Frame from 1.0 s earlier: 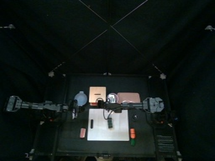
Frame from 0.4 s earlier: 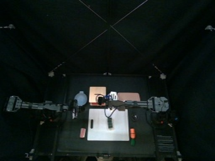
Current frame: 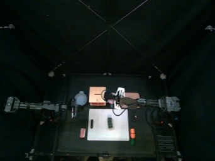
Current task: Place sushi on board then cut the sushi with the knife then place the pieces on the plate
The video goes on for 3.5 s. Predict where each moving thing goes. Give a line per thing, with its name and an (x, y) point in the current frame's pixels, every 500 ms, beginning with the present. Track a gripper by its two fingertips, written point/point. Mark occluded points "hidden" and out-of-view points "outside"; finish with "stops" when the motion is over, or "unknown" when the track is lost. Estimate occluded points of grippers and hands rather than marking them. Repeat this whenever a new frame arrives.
red plastic knife: hidden (113, 100) (115, 107) (114, 118) (113, 119) (111, 119) stops
robot's left gripper: (86, 108)/(86, 108) (86, 107)/(86, 107) (87, 107)/(87, 107) (90, 109)/(88, 117) (96, 112)/(94, 121) (101, 115)/(99, 123) (103, 114)/(103, 122) (104, 114)/(103, 121)
robot's right gripper: (121, 96)/(121, 95) (127, 102)/(127, 102) (124, 112)/(124, 111) (123, 120)/(123, 119) (121, 119)/(121, 118) (119, 119)/(119, 118) stops

